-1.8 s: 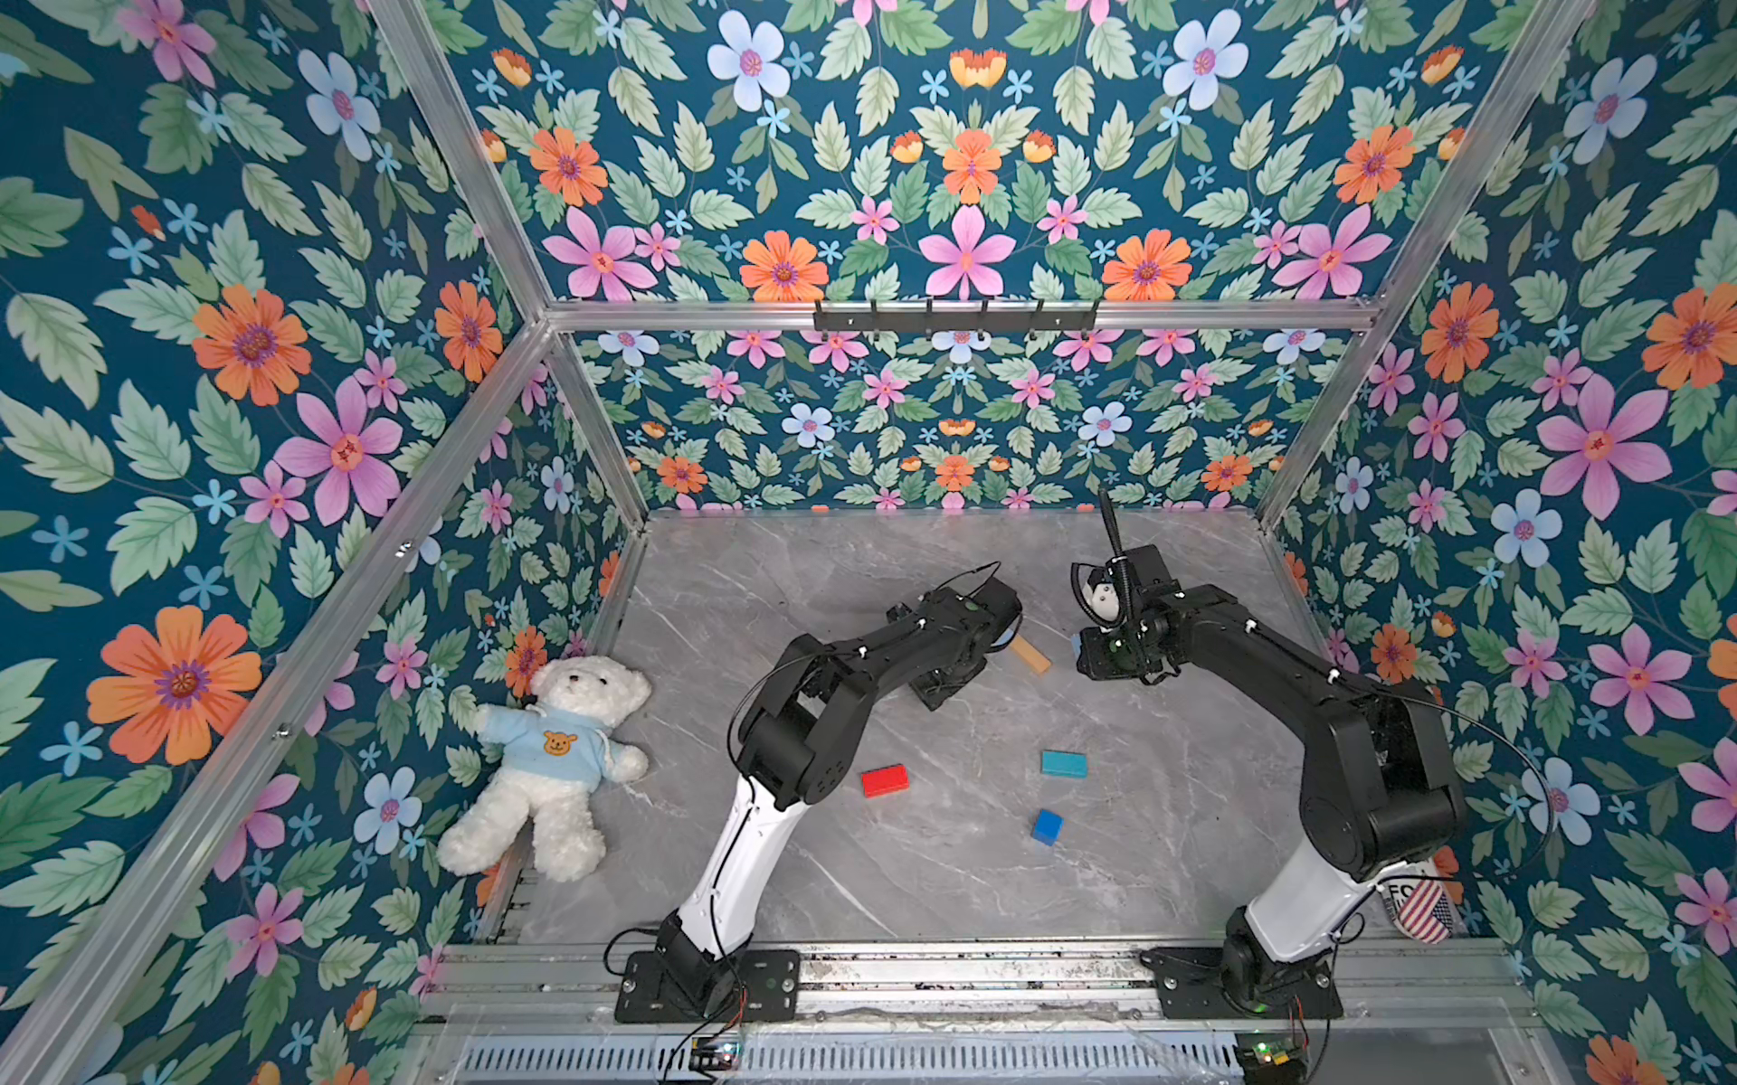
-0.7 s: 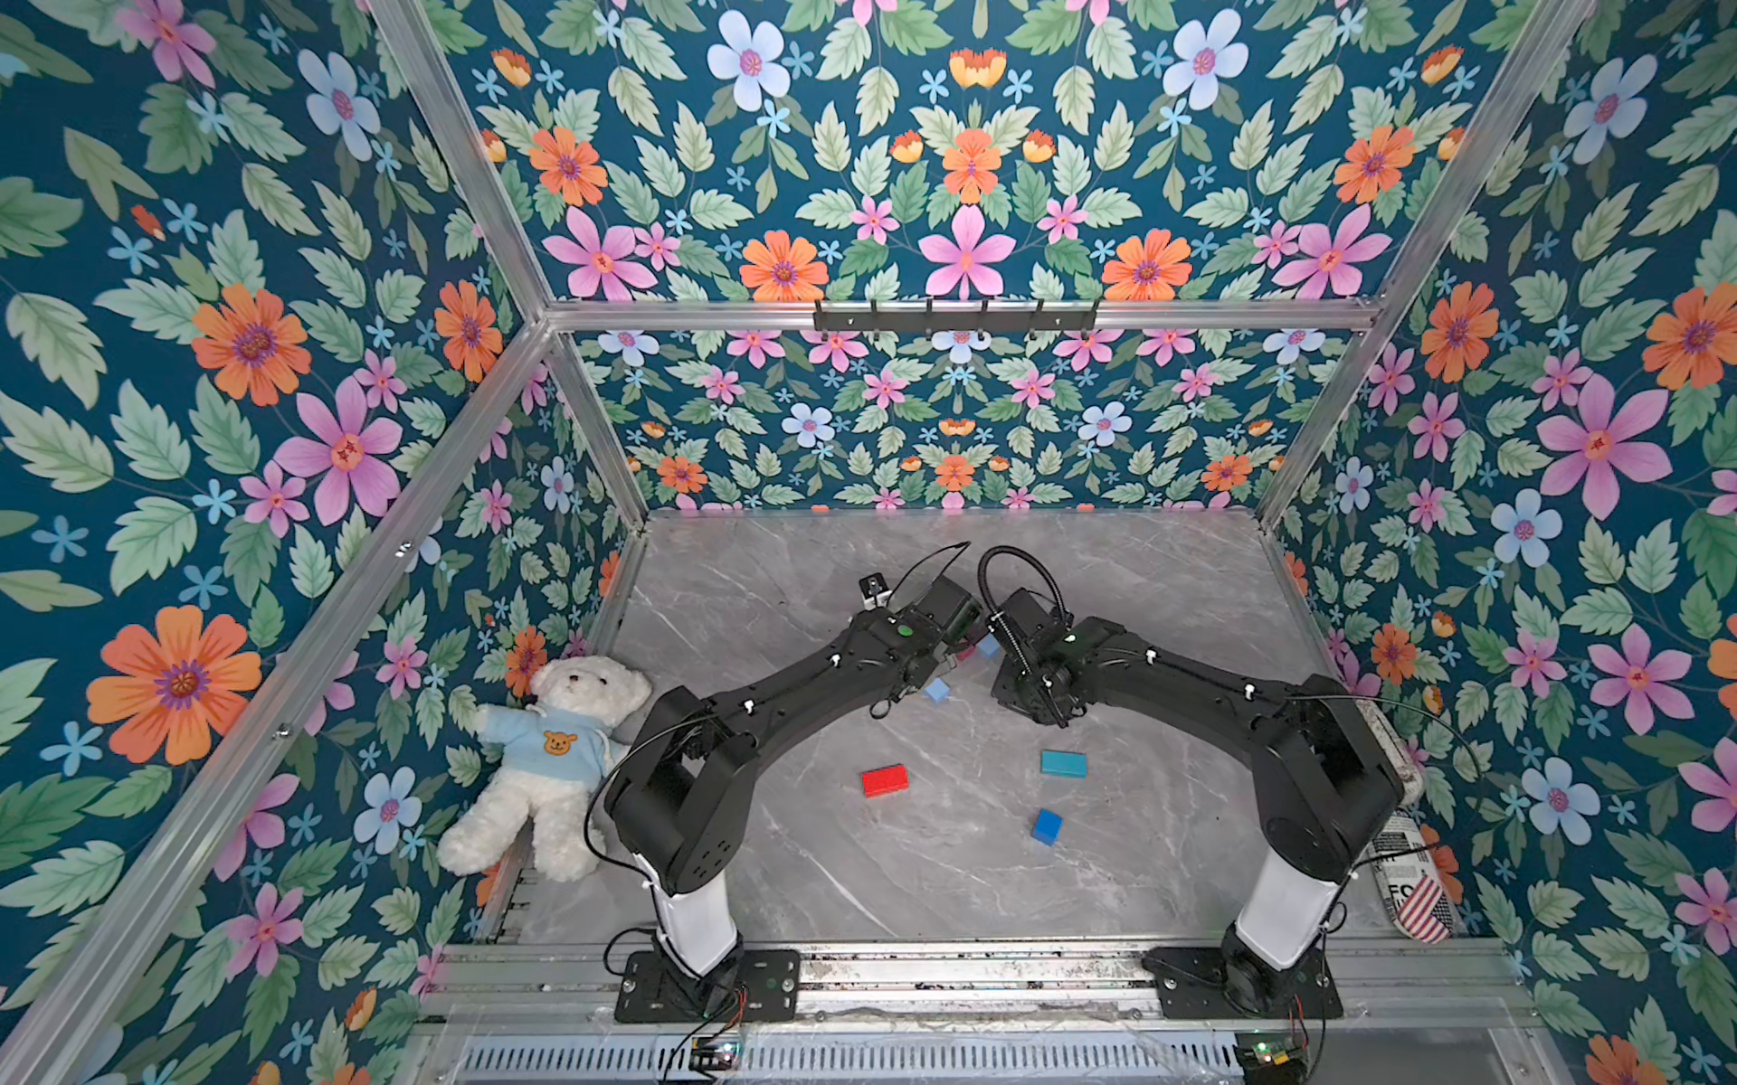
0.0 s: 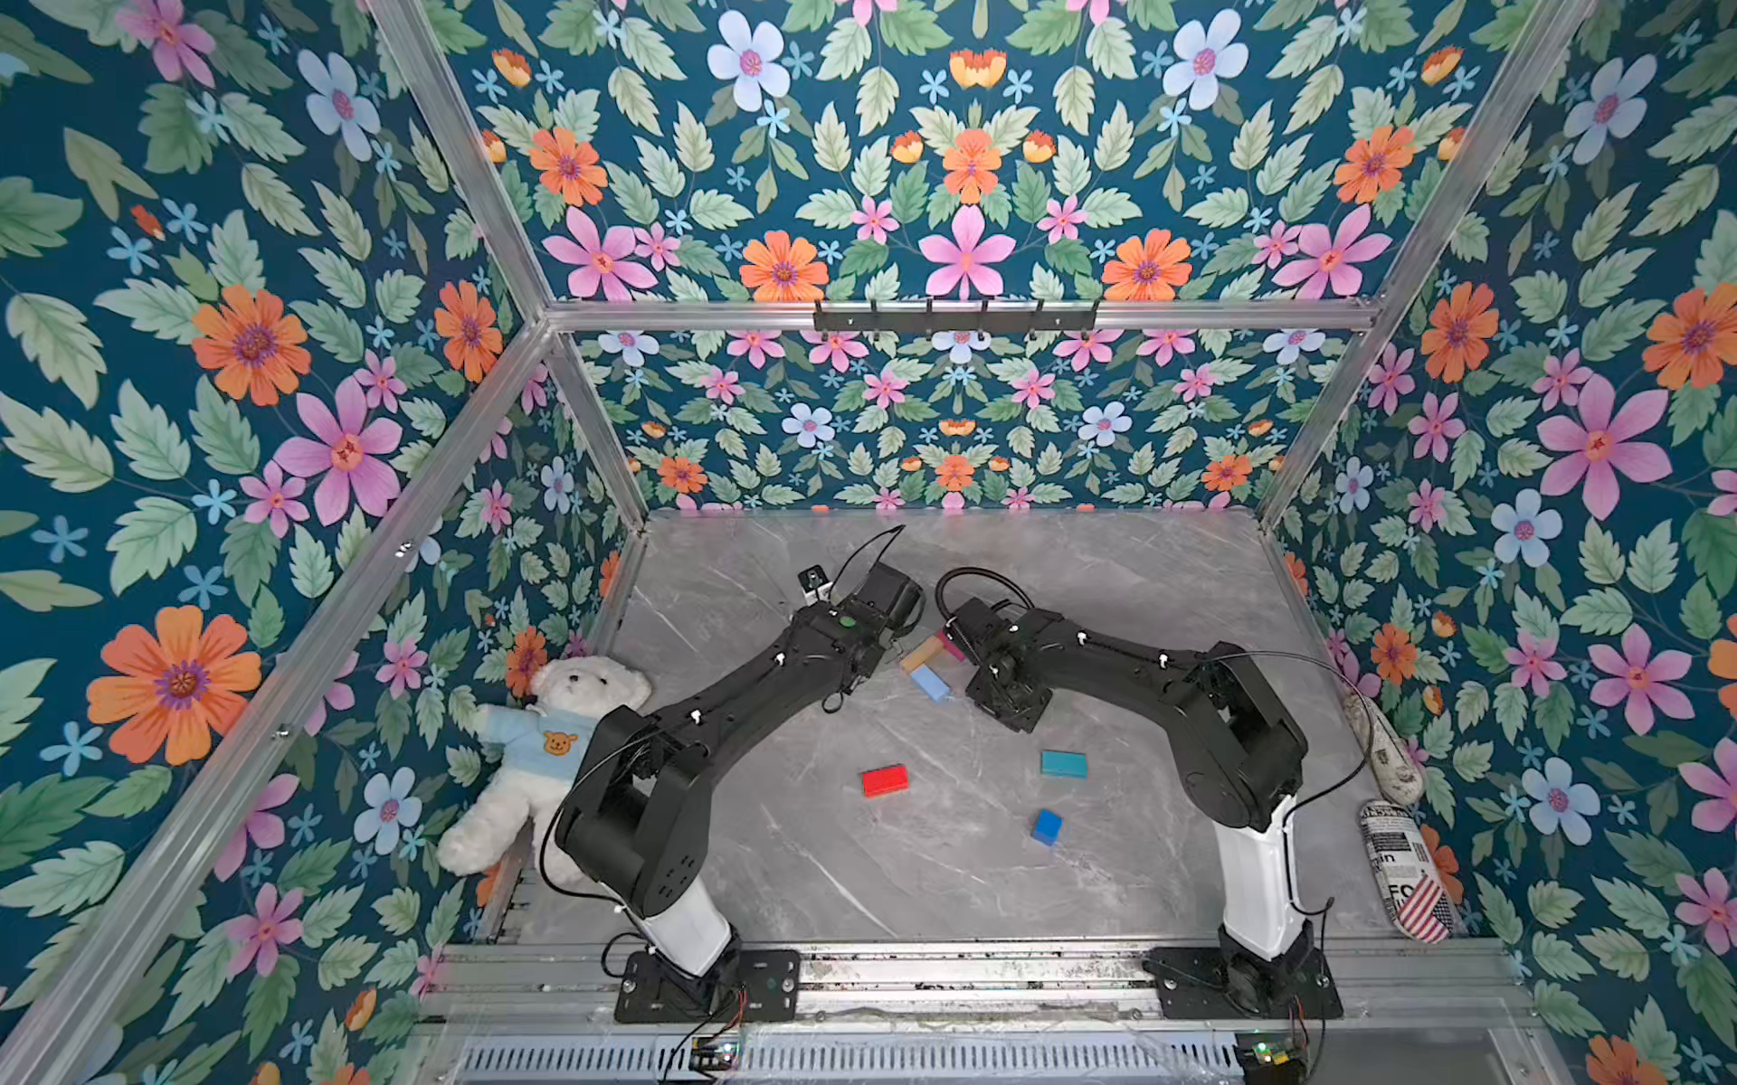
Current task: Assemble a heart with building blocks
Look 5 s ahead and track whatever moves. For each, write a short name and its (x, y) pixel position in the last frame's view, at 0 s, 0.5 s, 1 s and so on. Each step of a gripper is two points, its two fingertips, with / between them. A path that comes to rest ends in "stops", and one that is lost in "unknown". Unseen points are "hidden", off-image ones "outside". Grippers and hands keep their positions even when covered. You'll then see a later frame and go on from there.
robot's left gripper: (818, 666)/(870, 638) (800, 663)/(852, 636) (798, 662)/(850, 635) (801, 659)/(852, 633) (800, 658)/(852, 632) (805, 654)/(855, 628) (803, 655)/(854, 629) (802, 656)/(853, 630) (799, 652)/(850, 625) (835, 744)/(877, 701) (877, 800)/(909, 747)
robot's right gripper: (998, 707)/(1011, 716) (1002, 705)/(1015, 714) (1003, 695)/(1015, 704) (1007, 693)/(1020, 702) (1007, 690)/(1020, 699) (1009, 687)/(1021, 697) (1009, 688)/(1021, 698) (1000, 679)/(1028, 702) (996, 668)/(1046, 706) (1048, 674)/(1104, 666) (1084, 782)/(1097, 737)

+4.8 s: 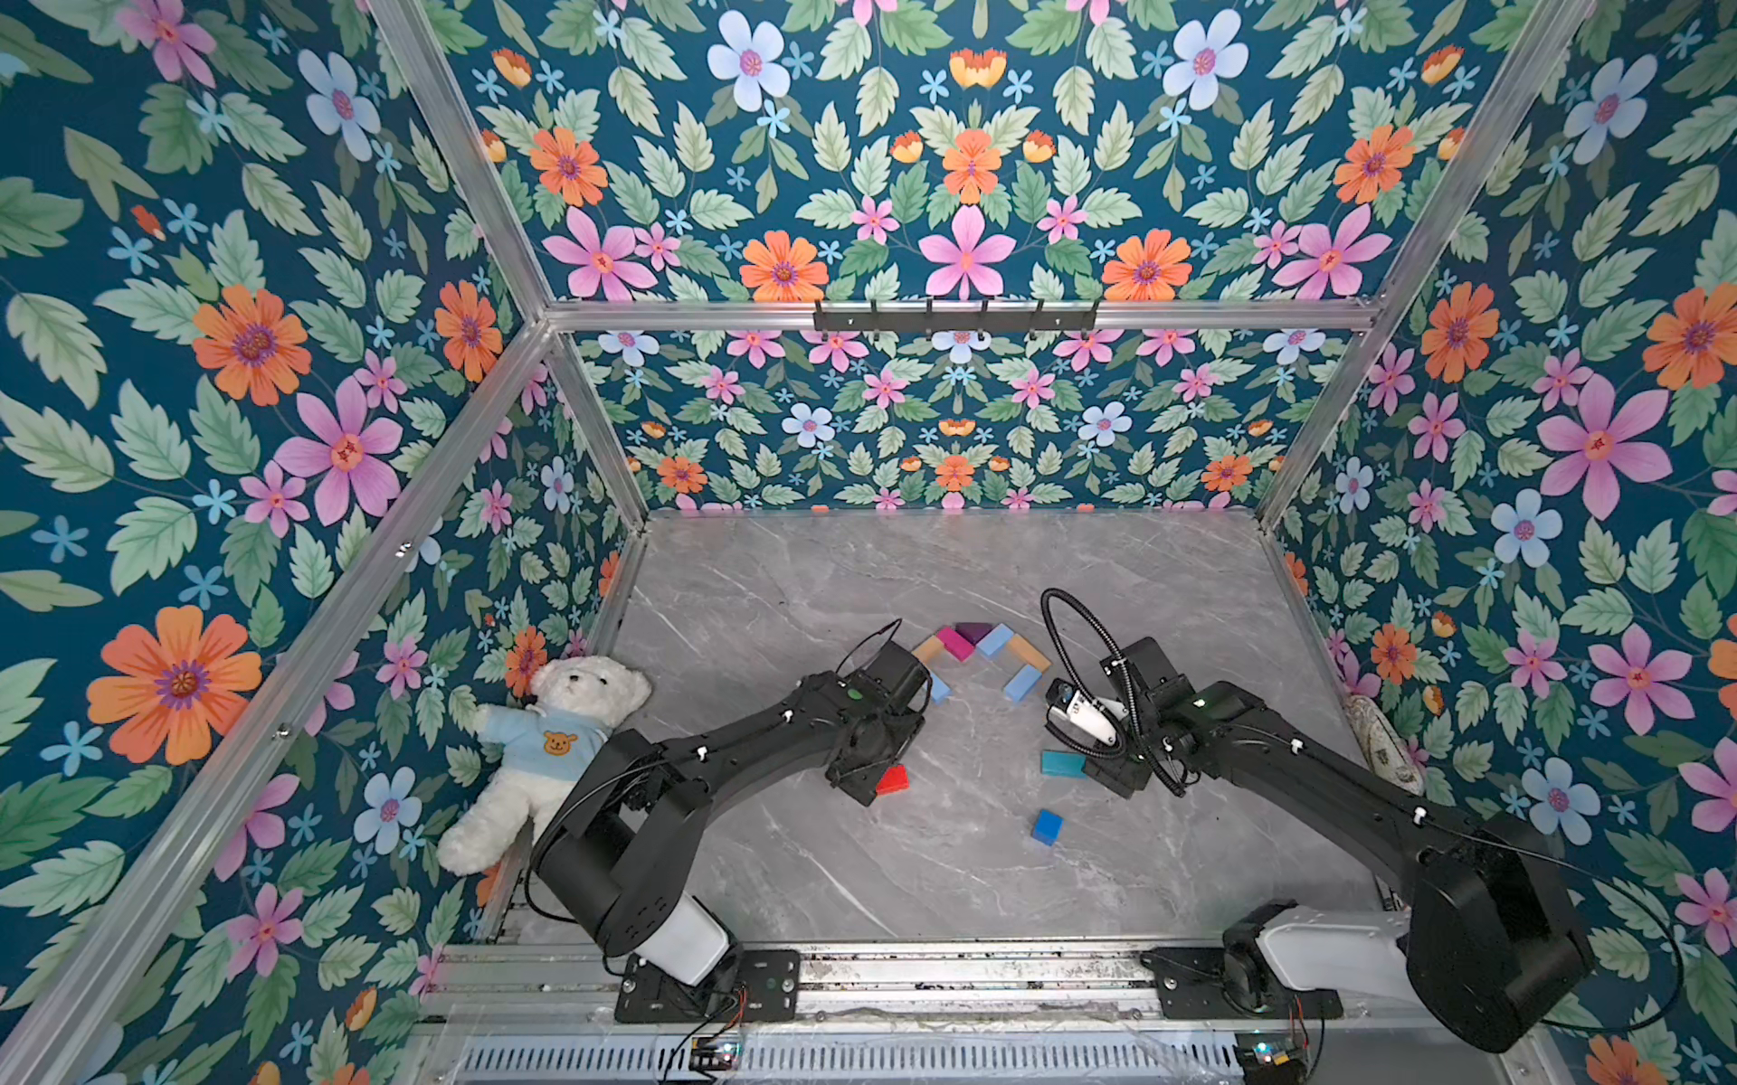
robot's left gripper: (870, 786)/(904, 735) (879, 807)/(907, 755) (886, 809)/(905, 771) (888, 798)/(899, 776) (912, 747)/(926, 730) (953, 744)/(969, 730) (967, 737)/(982, 723) stops
robot's right gripper: (1090, 772)/(1113, 725) (1073, 782)/(1082, 738) (1065, 791)/(1073, 751) (1059, 781)/(1061, 767) (1060, 716)/(1069, 703) (1071, 662)/(1087, 657) (1081, 661)/(1098, 657) (1074, 661)/(1091, 657) (1069, 669)/(1085, 665) stops

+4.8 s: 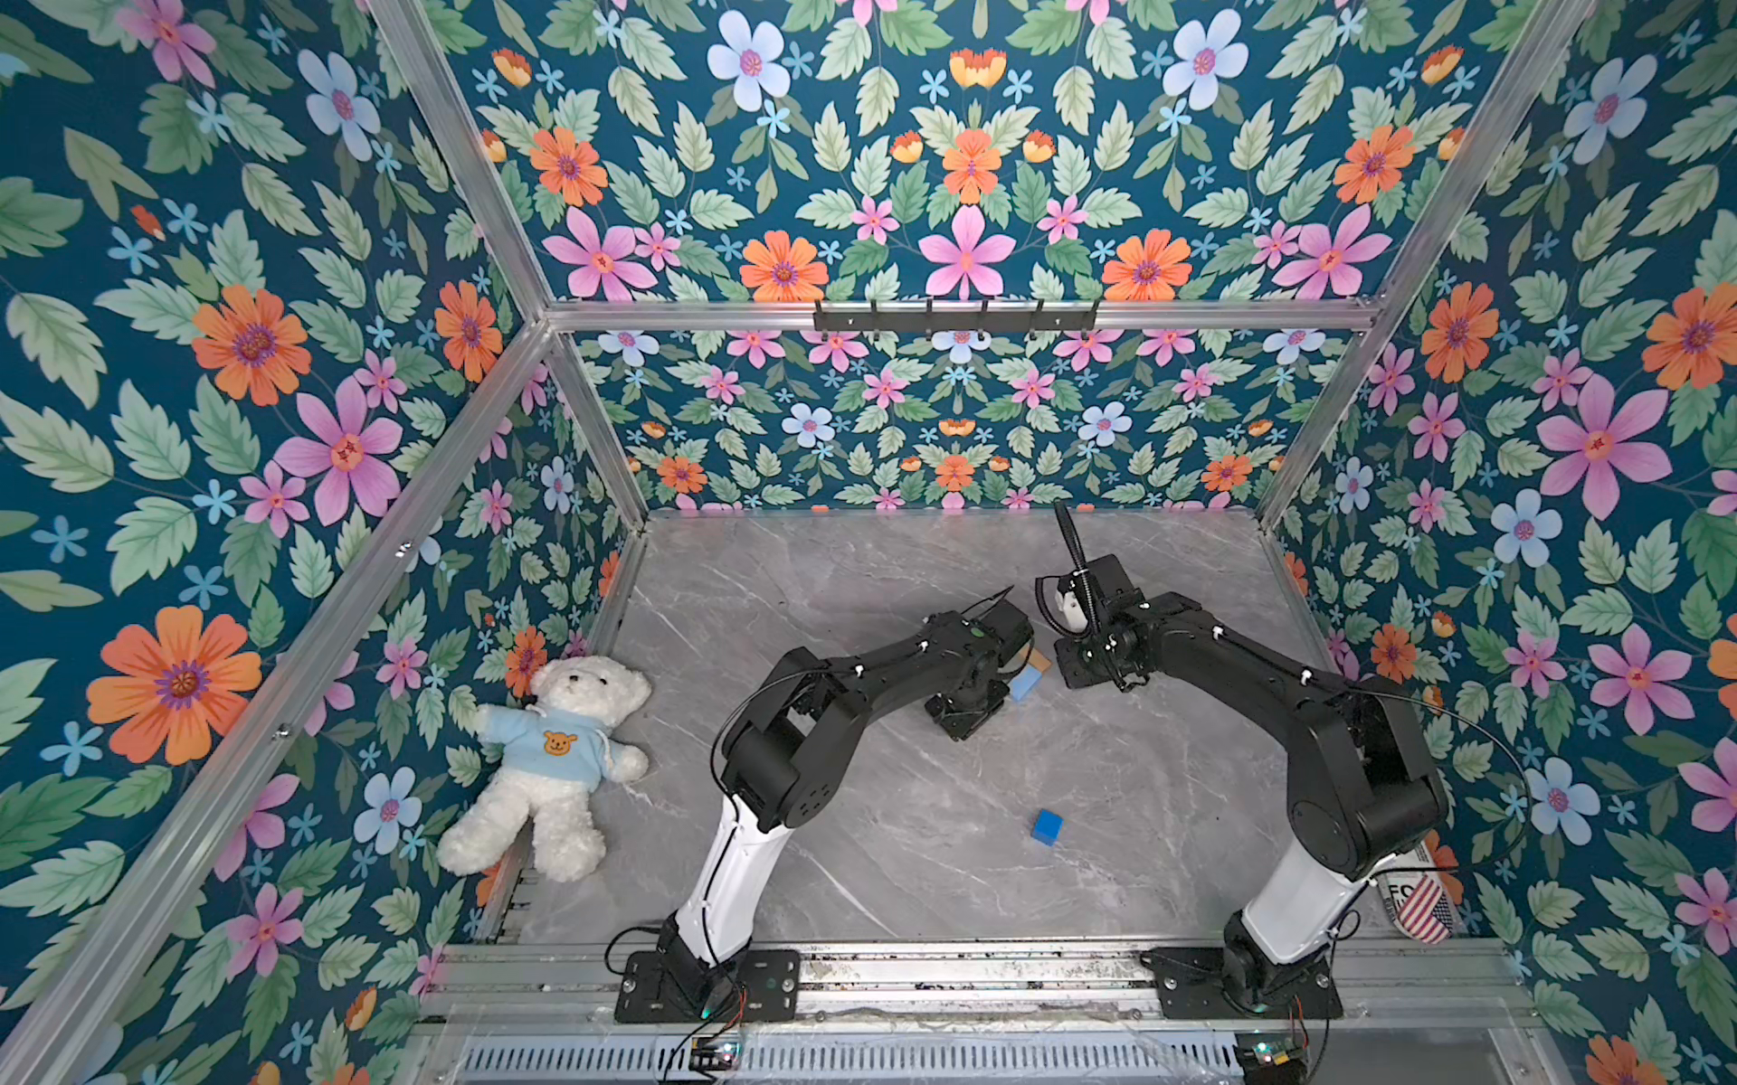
teal rectangular block: hidden hidden (1091, 694) (1045, 718) (1013, 727) (1002, 723) stops
robot's left gripper: (961, 731)/(976, 717) (950, 736)/(983, 706) (937, 692)/(985, 659) (896, 667)/(948, 640) (848, 674)/(900, 642) (840, 669)/(892, 638) stops
robot's right gripper: (1066, 670)/(1082, 666) (1065, 672)/(1081, 668) (1074, 656)/(1092, 657) (1027, 718)/(1044, 727) (1002, 722)/(1018, 732) (992, 719)/(1008, 728) stops

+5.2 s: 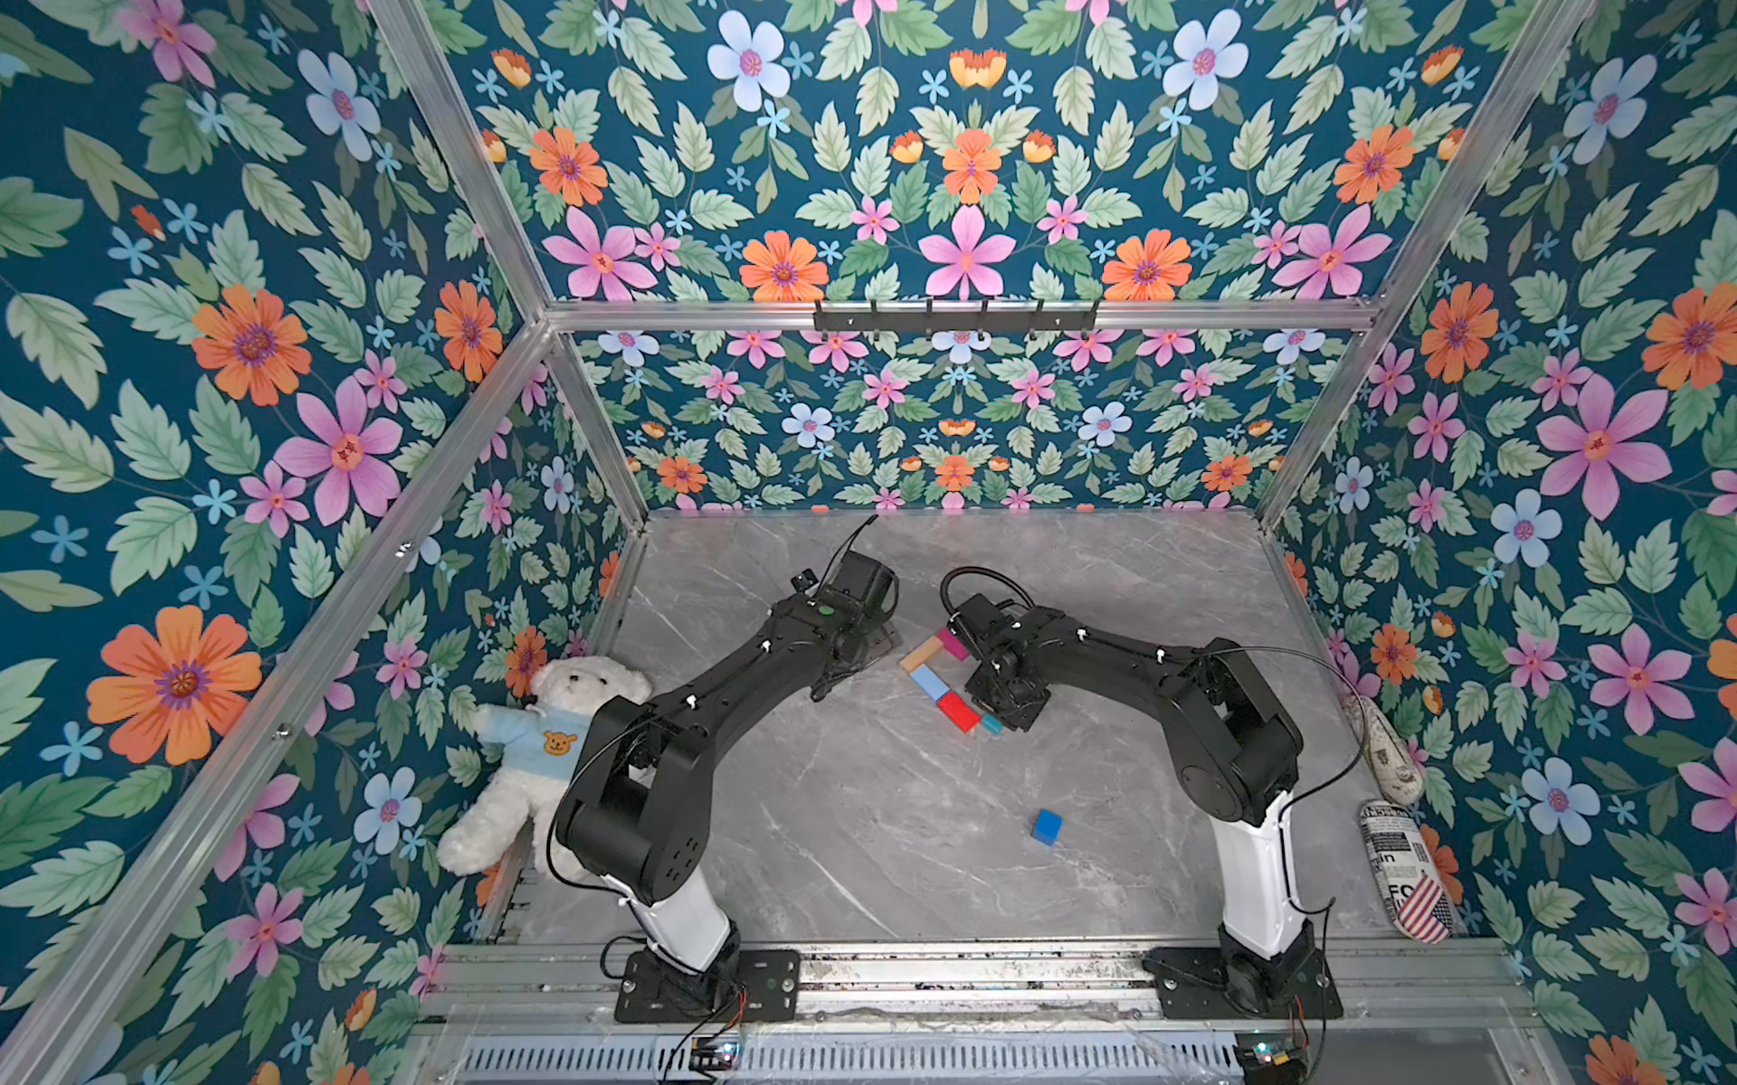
robot's right gripper: (994, 709)/(1008, 719) (987, 704)/(1010, 721) (977, 693)/(1010, 718) (1019, 684)/(1060, 706) (1052, 817)/(1090, 822) (1035, 831)/(1069, 832) (1033, 831)/(1062, 835) (1031, 827)/(1054, 832) (1022, 811)/(1042, 812) (991, 779)/(1007, 770) (991, 758)/(1004, 745)

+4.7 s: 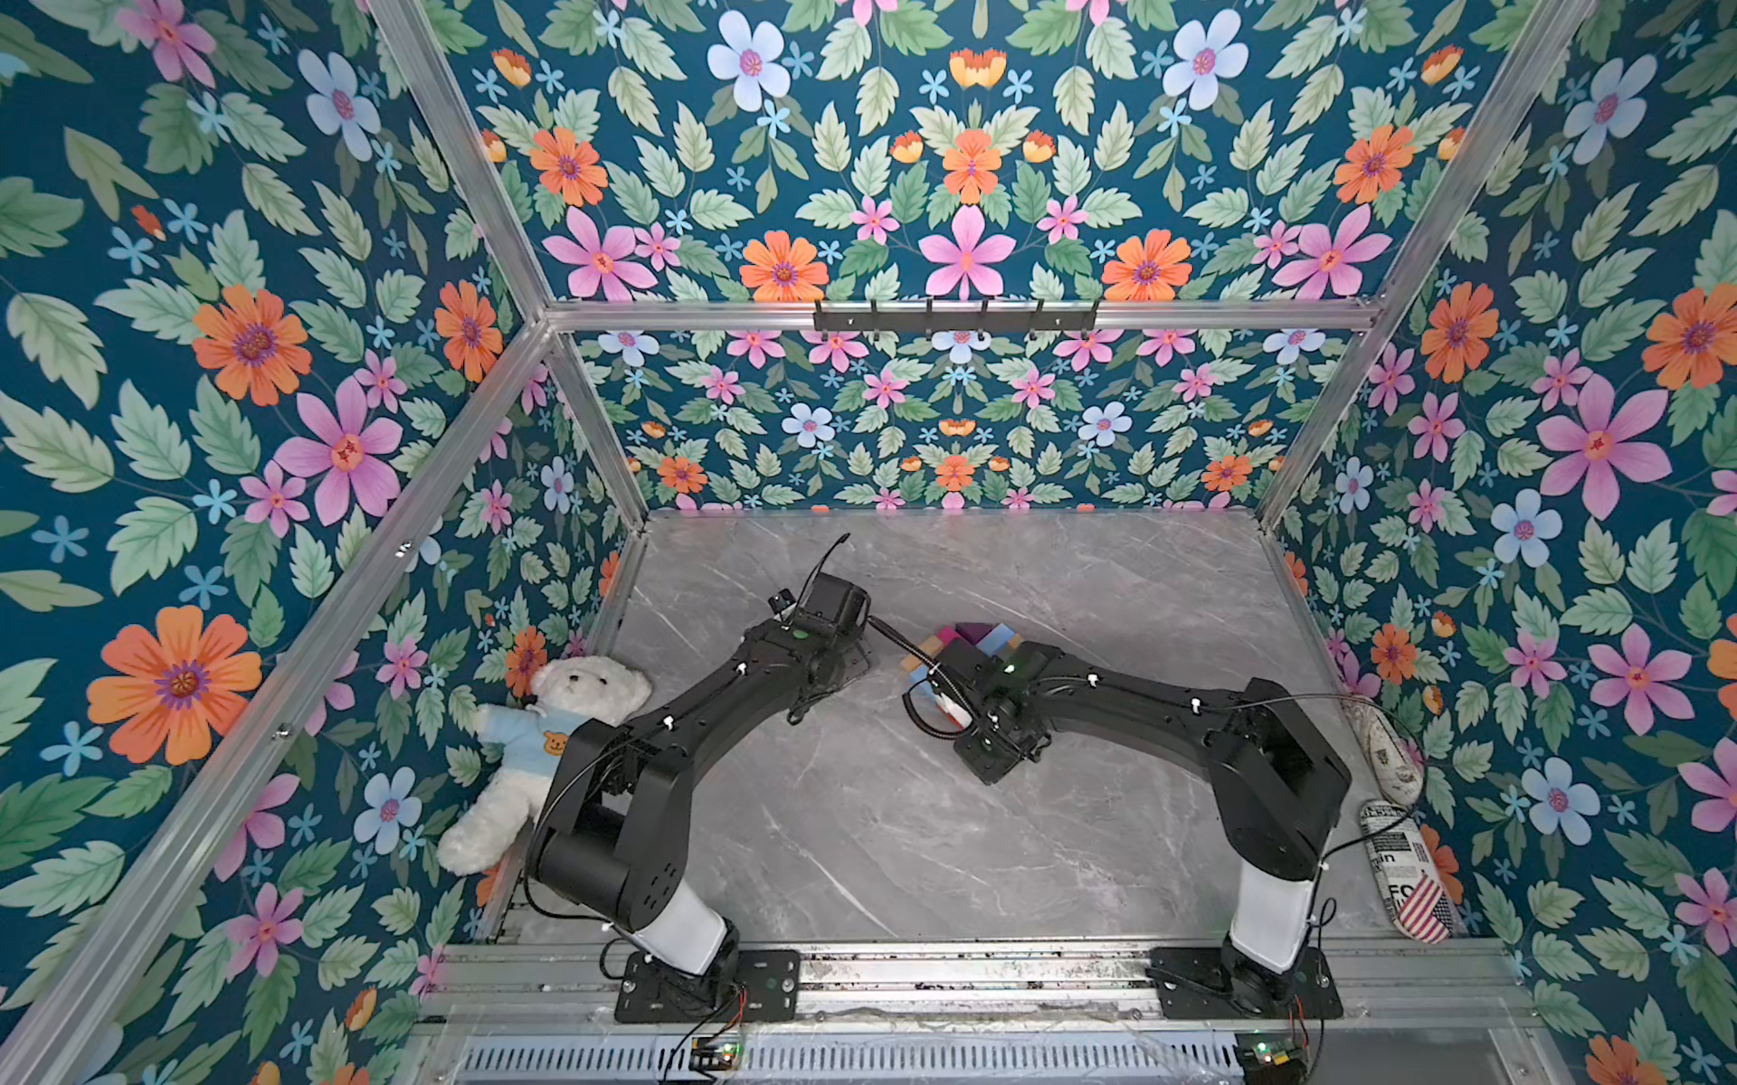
robot's left gripper: (808, 689)/(858, 657) (805, 689)/(854, 657) (802, 689)/(852, 656) (800, 689)/(850, 656) (799, 690)/(848, 656) (798, 691)/(848, 658) (797, 688)/(846, 655) (718, 626)/(773, 587) (621, 702)/(683, 672) (650, 679)/(716, 660) (666, 663)/(732, 649)
robot's right gripper: (984, 769)/(998, 756) (989, 755)/(1001, 741) (986, 752)/(998, 738) (979, 749)/(993, 733) (980, 743)/(997, 725) (977, 738)/(995, 720) (966, 724)/(990, 700) (1078, 584)/(1126, 580) (1207, 689)/(1276, 718) stops

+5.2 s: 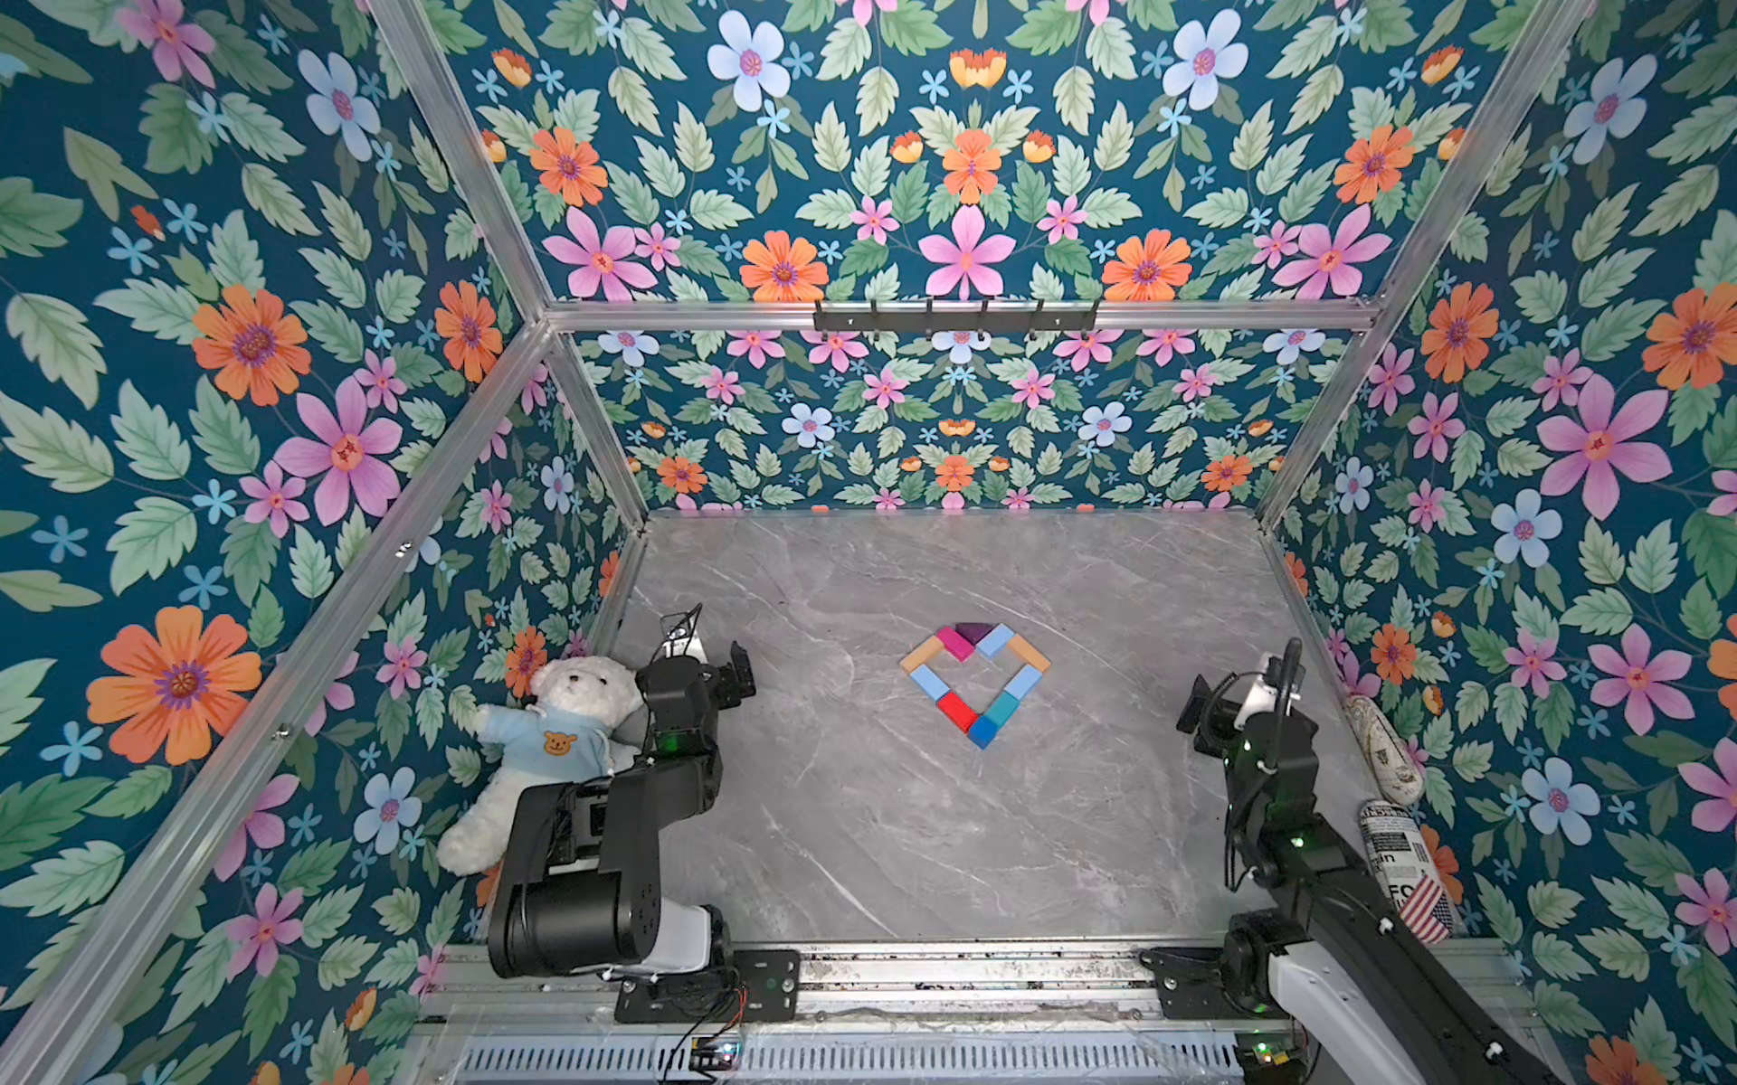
robot's left gripper: (664, 658)/(731, 644) (651, 613)/(718, 588) (701, 619)/(766, 597) (704, 624)/(769, 603) stops
robot's right gripper: (1196, 678)/(1268, 698) (1078, 668)/(1093, 663) (1004, 736)/(1018, 730) (995, 750)/(995, 750) (990, 749)/(990, 749) (990, 748)/(990, 748) (989, 746)/(989, 746) (991, 728)/(1007, 722) (1028, 650)/(1028, 650) (1007, 657)/(1007, 657) (1006, 671)/(1006, 671)

